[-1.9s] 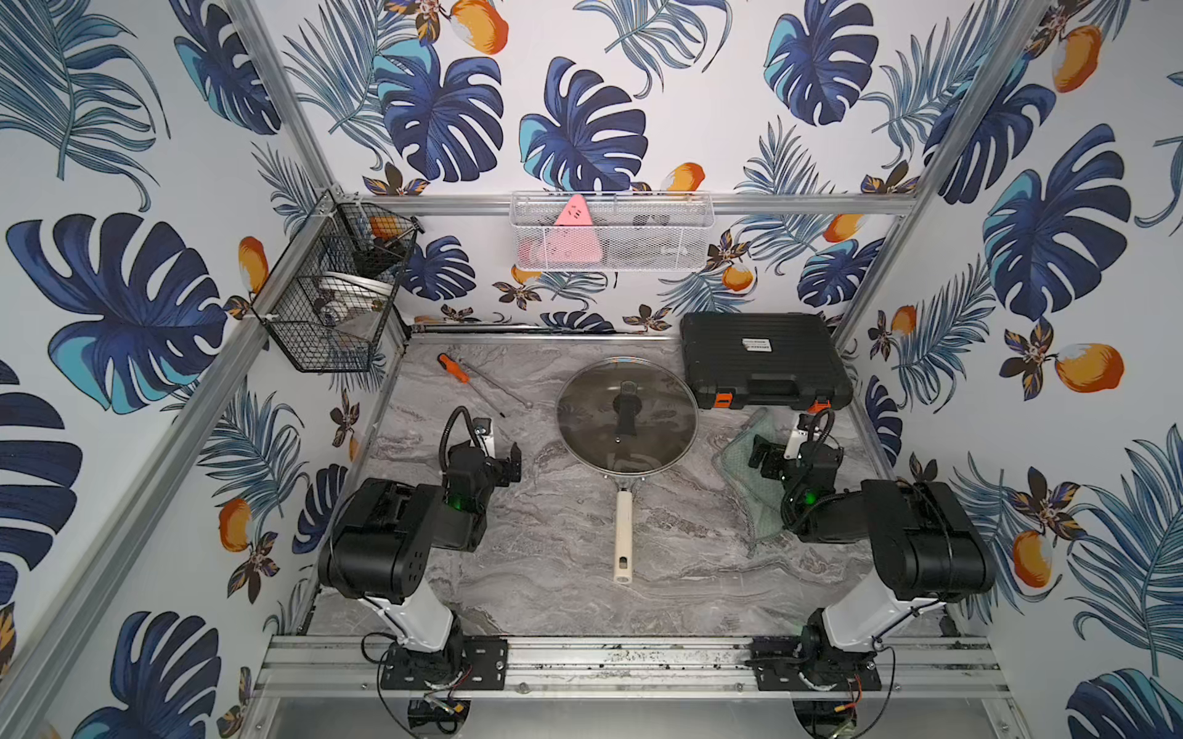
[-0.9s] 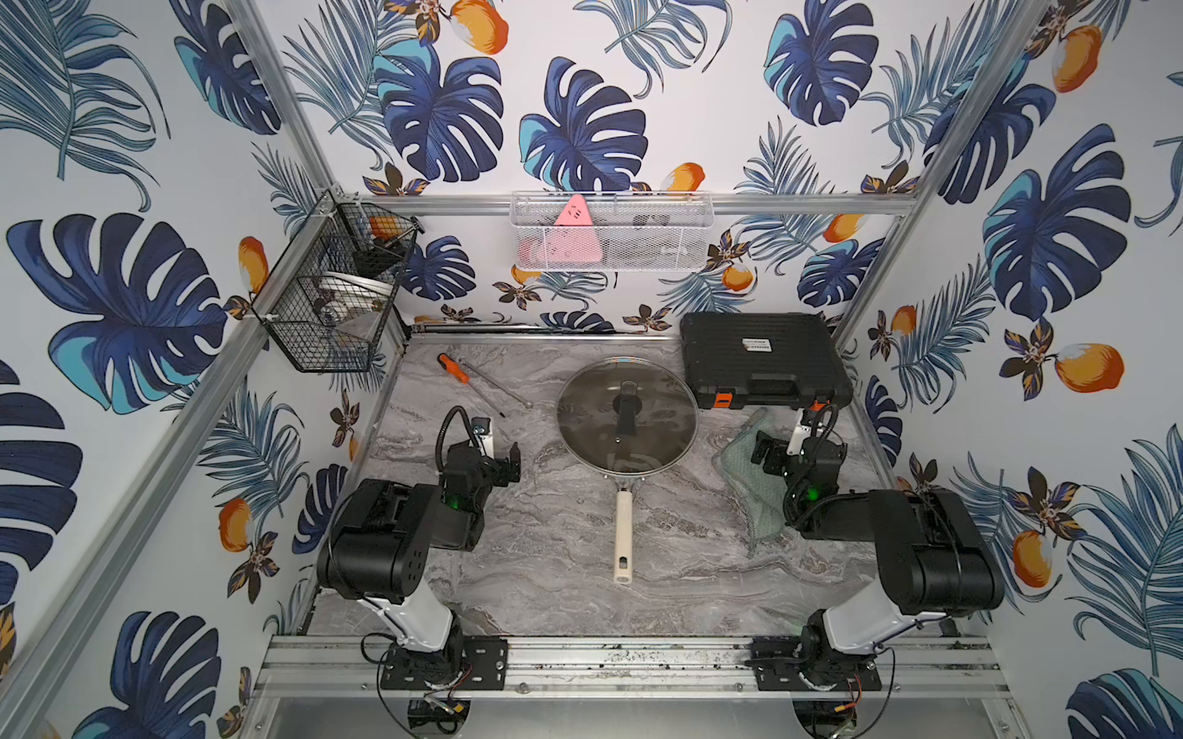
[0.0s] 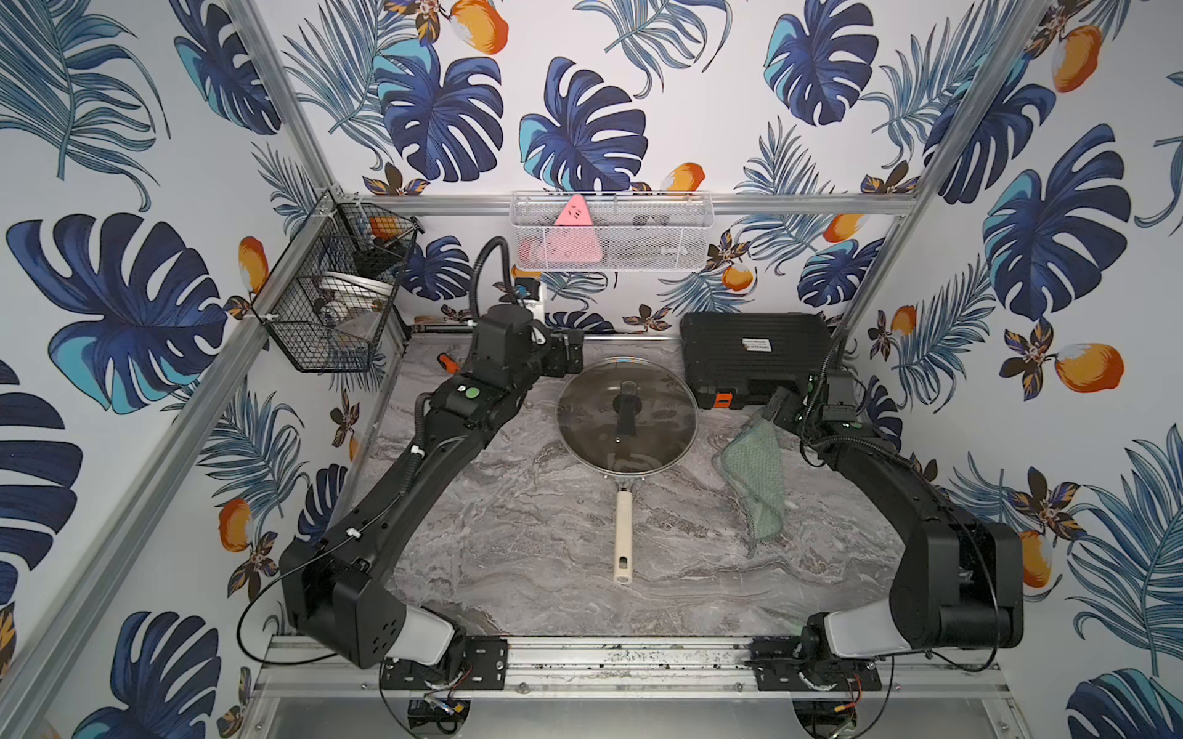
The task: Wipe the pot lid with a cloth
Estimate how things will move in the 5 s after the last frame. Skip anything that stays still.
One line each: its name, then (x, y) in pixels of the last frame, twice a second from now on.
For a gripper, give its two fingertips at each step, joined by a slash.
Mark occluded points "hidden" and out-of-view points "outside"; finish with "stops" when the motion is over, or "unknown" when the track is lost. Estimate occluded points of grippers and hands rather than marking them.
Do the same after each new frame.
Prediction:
robot's left gripper: (532, 331)/(581, 334) (593, 363)/(637, 376) (612, 375)/(648, 387) (614, 388)/(645, 398) (616, 397)/(644, 406) (619, 400)/(641, 406) (621, 400)/(635, 404) (621, 401)/(635, 404) (616, 402)/(629, 407) (613, 388)/(627, 394) (597, 389)/(611, 396)
robot's right gripper: (772, 403)/(815, 422) (754, 440)/(796, 458) (752, 446)/(794, 464) (751, 448)/(792, 465) (750, 447)/(791, 465) (748, 446)/(789, 464) (747, 447)/(788, 465) (746, 447)/(787, 465) (746, 448)/(786, 466) (745, 449)/(786, 467) (739, 458)/(777, 473)

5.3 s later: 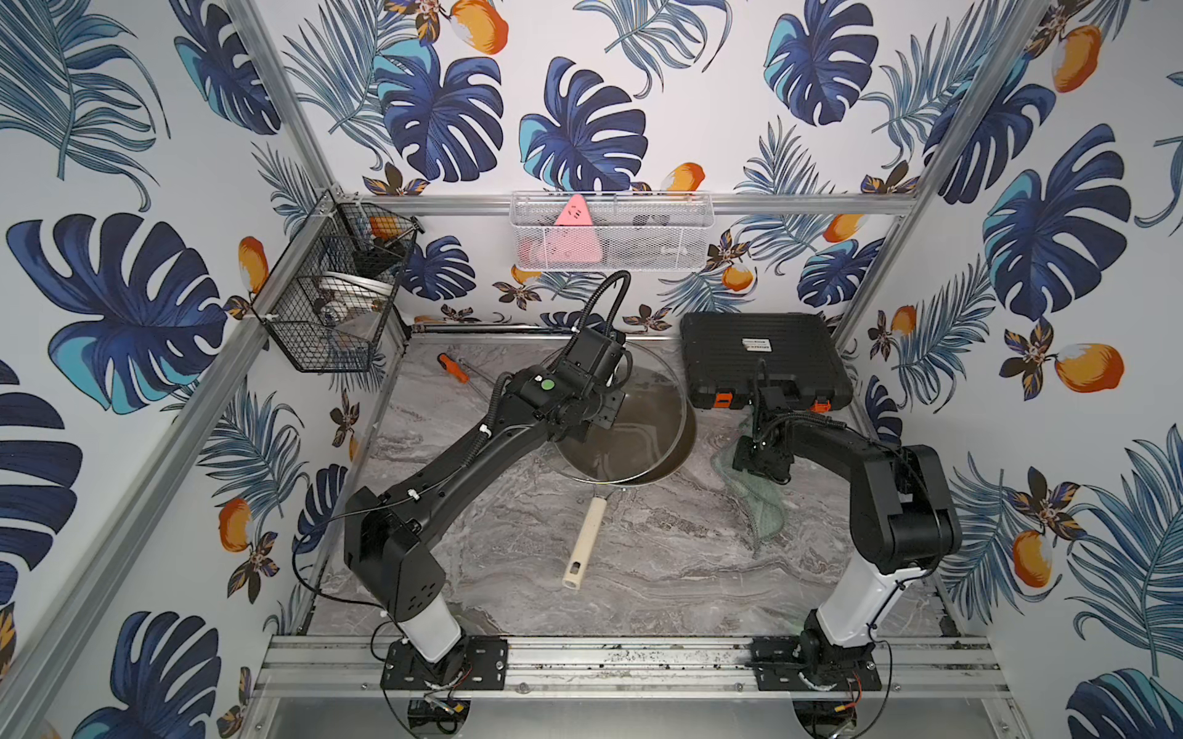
glass pot lid: (617, 414) (612, 412) (608, 397) (603, 365) (599, 339) (601, 339) (600, 337) (599, 335) (598, 332) (604, 330) (615, 330)
green cloth: (754, 477) (755, 457) (736, 423) (709, 386) (690, 345) (664, 310) (634, 321) (624, 329) (622, 325) (625, 313) (630, 305)
robot's left gripper: (594, 392)/(609, 399) (594, 402)/(609, 410) (574, 387)/(588, 392) (565, 359)/(574, 362) (567, 341)/(571, 345) (569, 342)/(571, 347) (569, 342)/(571, 346) (568, 341)/(570, 345) (568, 341)/(570, 344) (572, 334)/(573, 336) (591, 335)/(591, 338)
robot's right gripper: (739, 467)/(763, 473) (751, 456)/(752, 456) (728, 422)/(729, 422) (714, 386)/(715, 386) (695, 346)/(695, 346) (687, 296)/(686, 296) (645, 312)/(645, 312) (634, 323)/(634, 323) (636, 313)/(635, 313) (635, 294)/(634, 294) (632, 284)/(631, 284)

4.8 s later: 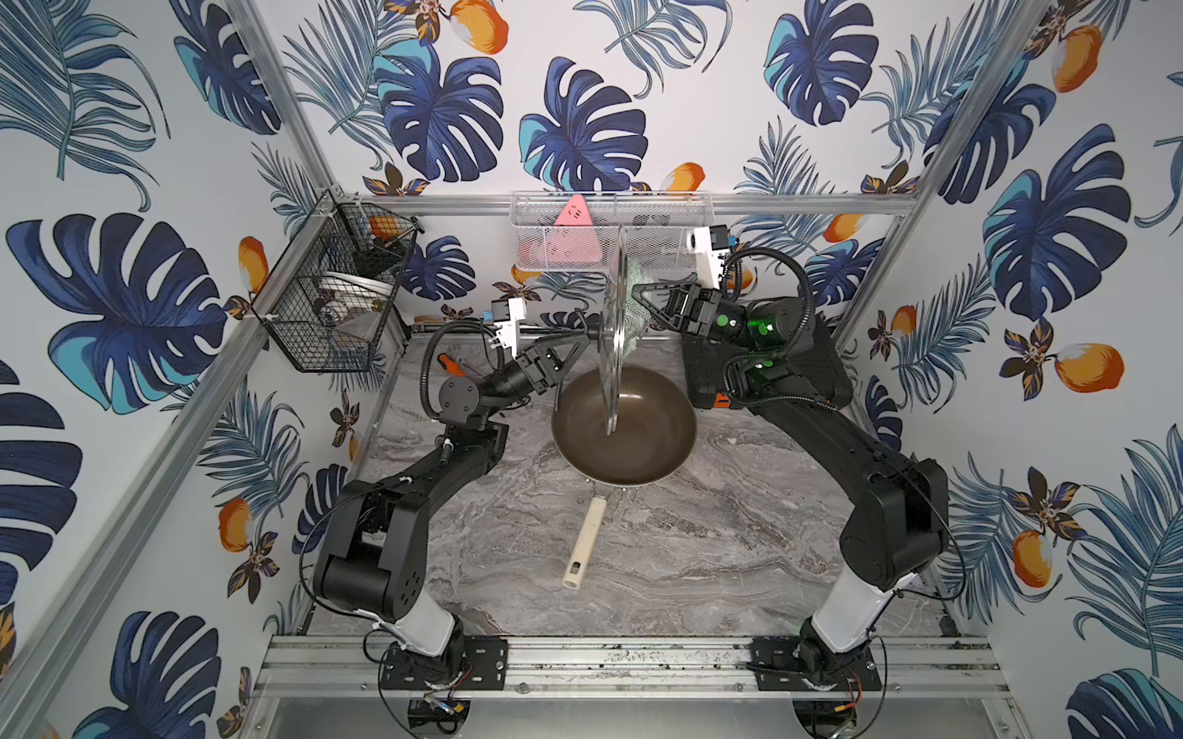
glass pot lid: (614, 331) (616, 329) (619, 321) (619, 306) (616, 294) (616, 290) (618, 297) (620, 305) (623, 312) (621, 307) (619, 279)
green cloth: (630, 309) (630, 300) (630, 296) (632, 306) (634, 331) (634, 351) (635, 332) (635, 305) (636, 281) (636, 283) (636, 305)
robot's left gripper: (587, 335)/(587, 338) (593, 333)/(592, 335) (593, 328)/(592, 330) (592, 314)/(591, 317) (591, 305)/(590, 307) (590, 300)/(590, 300) (591, 306)/(590, 306) (595, 314)/(594, 314) (598, 322)/(596, 322) (598, 319)/(596, 319) (596, 292)/(593, 293)
robot's right gripper: (632, 290)/(631, 290) (632, 272)/(632, 272) (635, 268)/(634, 268) (631, 288)/(631, 288) (625, 319)/(625, 319) (630, 346)/(630, 346) (636, 321)/(635, 321) (630, 281)/(630, 280) (631, 250)/(631, 249) (629, 249)/(628, 249) (629, 274)/(628, 274)

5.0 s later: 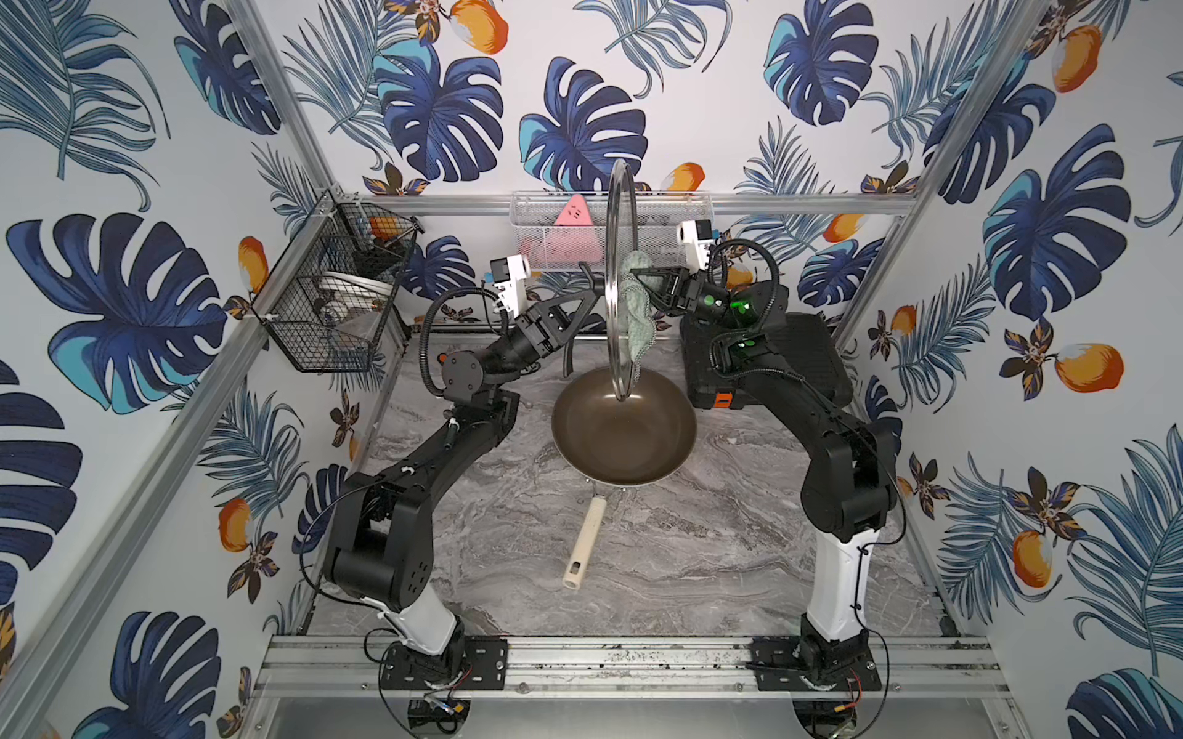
green cloth: (636, 305) (638, 336) (636, 335) (635, 325) (631, 311) (628, 297) (628, 288) (631, 282) (634, 316) (635, 334) (633, 324)
robot's right gripper: (629, 274)/(628, 274) (631, 306)/(631, 306) (626, 314)/(625, 314) (620, 314)/(619, 314) (625, 321)/(624, 321) (631, 274)/(631, 274) (628, 249)/(627, 249) (626, 245)/(625, 245) (626, 295)/(625, 295) (618, 323)/(617, 323) (615, 310)/(615, 310)

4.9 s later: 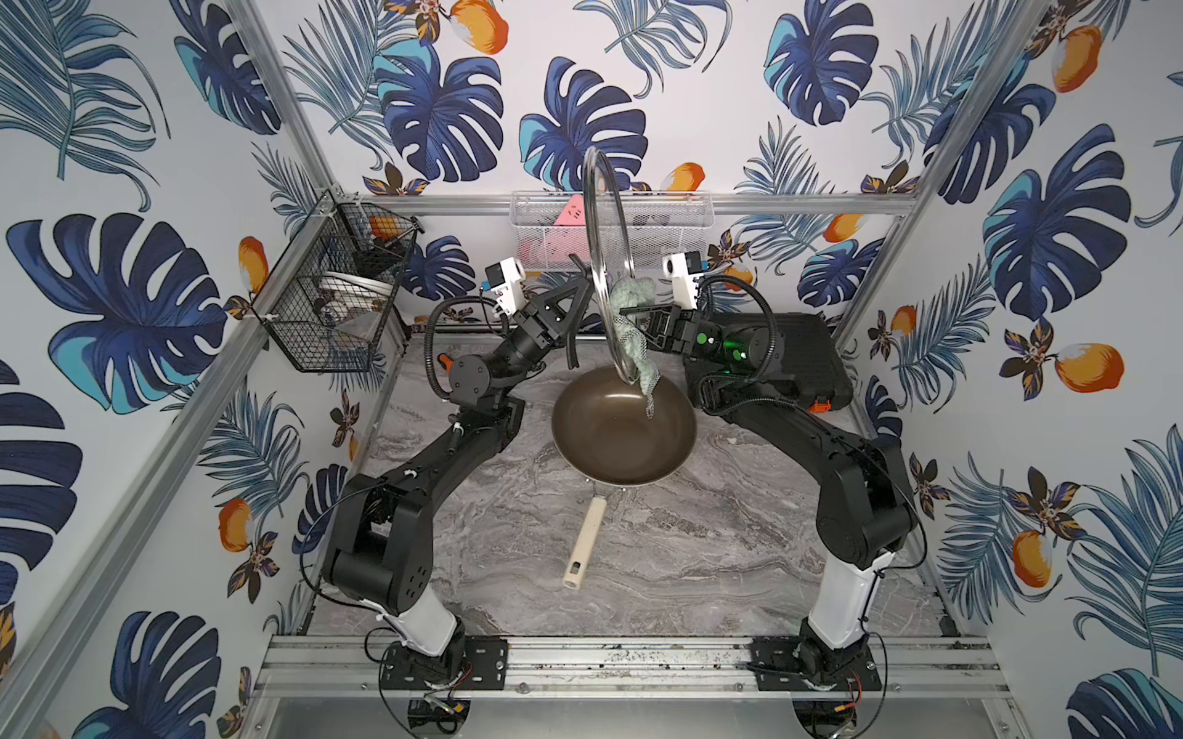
glass pot lid: (610, 266) (607, 274) (609, 284) (618, 299) (626, 308) (631, 304) (624, 300) (621, 320) (627, 337) (610, 366) (593, 388)
green cloth: (634, 327) (629, 311) (626, 292) (626, 273) (632, 280) (639, 327) (635, 332) (639, 341) (651, 357) (677, 362) (687, 369)
robot's left gripper: (592, 283)/(587, 282) (589, 289)/(584, 287) (591, 306)/(586, 303) (599, 319)/(594, 316) (608, 329)/(604, 325) (611, 314)/(607, 310) (603, 312)/(599, 307) (598, 326)/(594, 321) (598, 340)/(600, 337) (579, 358)/(589, 356) (565, 375)/(578, 376)
robot's right gripper: (616, 315)/(615, 314) (614, 288)/(614, 288) (612, 273)/(612, 273) (611, 247)/(610, 247) (617, 247)/(616, 247) (626, 316)/(626, 316) (617, 301)/(616, 301) (624, 307)/(624, 307) (645, 314)/(644, 314) (668, 334)/(668, 334) (678, 351)/(678, 351)

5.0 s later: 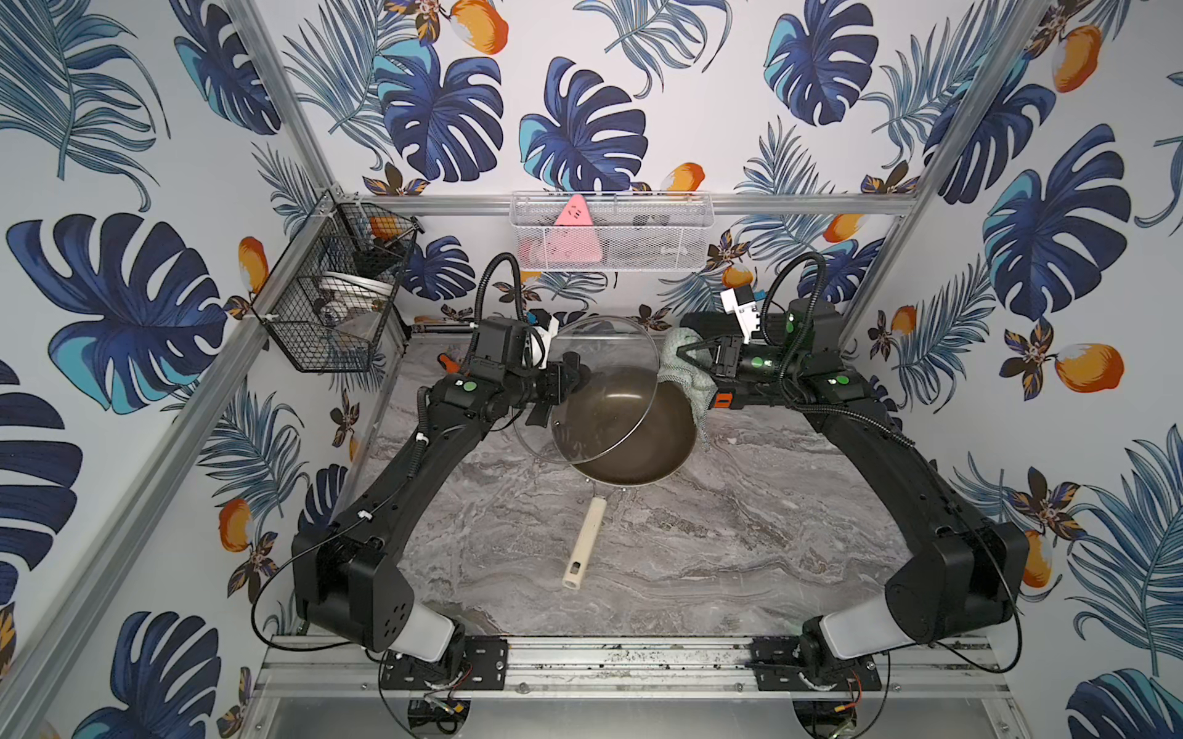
glass pot lid: (591, 390) (604, 402) (610, 409) (614, 412) (612, 412) (606, 408) (605, 409) (616, 413) (620, 434) (619, 438) (619, 425)
green cloth: (688, 369) (674, 386) (656, 410) (636, 438) (628, 443) (633, 434) (649, 405) (658, 390) (661, 385) (660, 379) (665, 390)
robot's left gripper: (565, 376)/(578, 377) (592, 385)/(605, 390) (596, 392)/(609, 398) (595, 393)/(608, 399) (594, 388)/(608, 394) (593, 386)/(607, 392) (591, 389)/(605, 395) (599, 395)/(612, 403) (610, 413)/(622, 424) (607, 414)/(618, 425) (606, 403)/(619, 413)
robot's right gripper: (678, 351)/(679, 351) (658, 365)/(659, 365) (629, 415)/(630, 414) (610, 441)/(611, 441) (598, 451)/(599, 451) (607, 437)/(608, 437) (628, 400)/(629, 400) (632, 384)/(633, 384) (623, 376)/(624, 376) (617, 364)/(618, 364) (641, 387)/(641, 387)

